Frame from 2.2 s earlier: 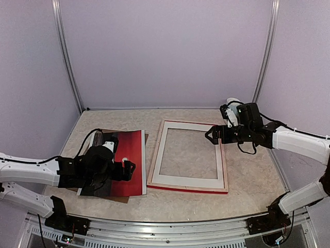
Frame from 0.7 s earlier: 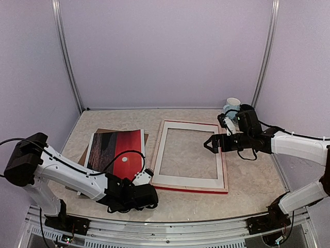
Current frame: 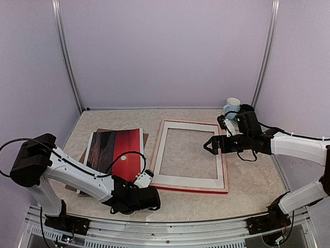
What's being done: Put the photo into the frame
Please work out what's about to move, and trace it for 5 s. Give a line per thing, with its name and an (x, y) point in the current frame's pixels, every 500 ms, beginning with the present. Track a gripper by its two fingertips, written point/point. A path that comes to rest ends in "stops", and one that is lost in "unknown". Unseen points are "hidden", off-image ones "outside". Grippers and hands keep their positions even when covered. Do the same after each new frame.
red and black photo with white back: (114, 160) (114, 160) (132, 151) (153, 142) (174, 133) (161, 141) (151, 147) (144, 147) (144, 152) (147, 159) (147, 159)
robot's left gripper: (133, 187)/(140, 192) (135, 182)/(137, 183) (139, 166)/(140, 166) (165, 137)/(166, 138) (190, 99)/(191, 99) (124, 124)/(125, 124) (104, 130)/(105, 129) (97, 143)/(99, 141) (92, 150)/(95, 148) (93, 158)/(98, 156) (96, 163)/(101, 161)
robot's right gripper: (204, 146)/(219, 145) (204, 146)/(219, 145) (204, 146)/(219, 145) (203, 146)/(218, 145) (205, 148)/(220, 147) (203, 149)/(218, 148) (199, 152)/(212, 153) (189, 155)/(200, 158) (179, 158)/(190, 164) (172, 161)/(182, 169) (167, 161)/(176, 171)

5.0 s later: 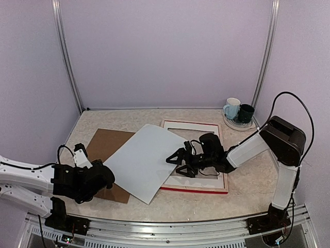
red and black photo with white back: (147, 159) (146, 159) (145, 159) (150, 157) (156, 155) (166, 155) (175, 155) (180, 152) (186, 153) (190, 153) (190, 152)
robot's left gripper: (96, 164)/(101, 161) (94, 165)/(99, 162) (93, 165)/(98, 162) (93, 165)/(98, 162) (92, 164)/(97, 162) (93, 165)/(98, 162) (94, 166)/(99, 164) (93, 169)/(98, 166) stops
robot's right gripper: (167, 161)/(176, 171) (164, 160)/(171, 171) (165, 164)/(167, 168) (169, 167)/(169, 167) (180, 156)/(180, 156) (193, 157)/(193, 157) (204, 152)/(204, 152) (210, 153)/(210, 153) (215, 155)/(215, 155) (218, 153)/(218, 153) (218, 152)/(219, 152)

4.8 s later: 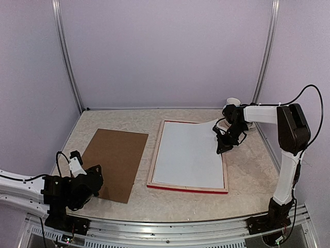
robot's left gripper: (92, 170)/(100, 166) (93, 170)/(101, 167) (94, 171)/(103, 168) (92, 172)/(106, 167) (86, 168)/(105, 159) (70, 157)/(86, 145) (70, 156)/(84, 143) (71, 158)/(85, 146) (73, 161)/(87, 149) (78, 160)/(92, 149) (79, 160)/(92, 149)
robot's right gripper: (218, 153)/(219, 153) (217, 151)/(219, 151) (219, 150)/(224, 149) (217, 138)/(230, 135) (192, 140)/(209, 135) (157, 149)/(174, 142) (131, 154)/(148, 153) (125, 159)/(143, 165) (124, 154)/(141, 164) (127, 157)/(144, 167) (125, 154)/(141, 166)

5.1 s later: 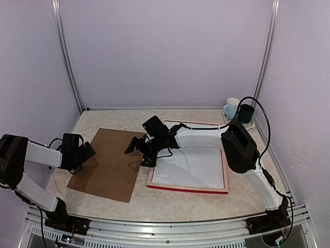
brown backing board: (112, 162) (111, 161) (110, 156) (109, 152) (108, 149) (107, 145) (107, 146) (105, 146) (106, 146) (106, 148) (106, 151)
robot's left gripper: (79, 160)/(92, 149) (78, 162)/(92, 151) (85, 163)/(99, 152) (92, 160)/(105, 149) (93, 158)/(106, 146) (96, 157)/(109, 146) (98, 156)/(111, 144) (89, 142)/(101, 128) (89, 133)/(99, 119) (87, 123)/(95, 107) (87, 128)/(95, 115)
robot's right gripper: (125, 153)/(141, 165) (124, 150)/(139, 161) (117, 133)/(129, 145) (114, 130)/(126, 142) (110, 123)/(122, 136) (102, 115)/(114, 127) (91, 119)/(103, 131) (98, 135)/(110, 145) (102, 141)/(115, 150) (109, 145)/(121, 155) (114, 156)/(128, 165)

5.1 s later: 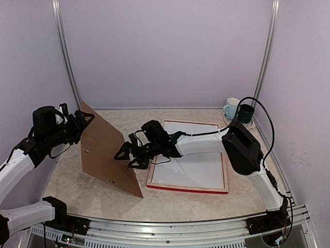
brown backing board: (106, 151) (107, 154) (108, 154) (110, 155) (112, 156) (118, 149) (126, 149) (135, 151) (145, 154) (151, 159) (152, 166)
robot's left gripper: (87, 128)/(94, 116) (86, 136)/(90, 129) (83, 145)/(83, 144) (83, 145)/(83, 145) (86, 141)/(86, 141) (89, 134)/(89, 133) (97, 135)/(97, 134) (109, 138)/(109, 137) (119, 140)/(119, 139) (124, 145)/(124, 144) (126, 154)/(126, 154)
robot's right gripper: (116, 158)/(129, 166) (120, 162)/(134, 169) (125, 160)/(139, 167) (135, 145)/(149, 151) (161, 134)/(174, 139) (182, 130)/(194, 137) (191, 137)/(205, 142) (197, 139)/(213, 142) (201, 144)/(217, 146) (203, 146)/(219, 147) (204, 147)/(220, 148)

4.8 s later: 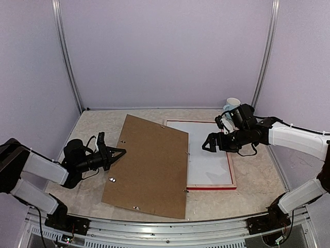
brown backing board: (152, 165) (154, 170) (157, 175) stops
robot's left gripper: (125, 151)/(125, 151) (128, 157)/(128, 157) (130, 164)/(130, 164) (131, 168)/(131, 167) stops
robot's right gripper: (203, 147)/(220, 148) (203, 153)/(220, 153) (201, 152)/(219, 151) (197, 155)/(215, 151) (195, 159)/(213, 153) (194, 162)/(212, 155) (187, 164)/(205, 156) (194, 167)/(212, 158) (193, 188)/(209, 175) (192, 193)/(208, 179) (188, 196)/(204, 182)

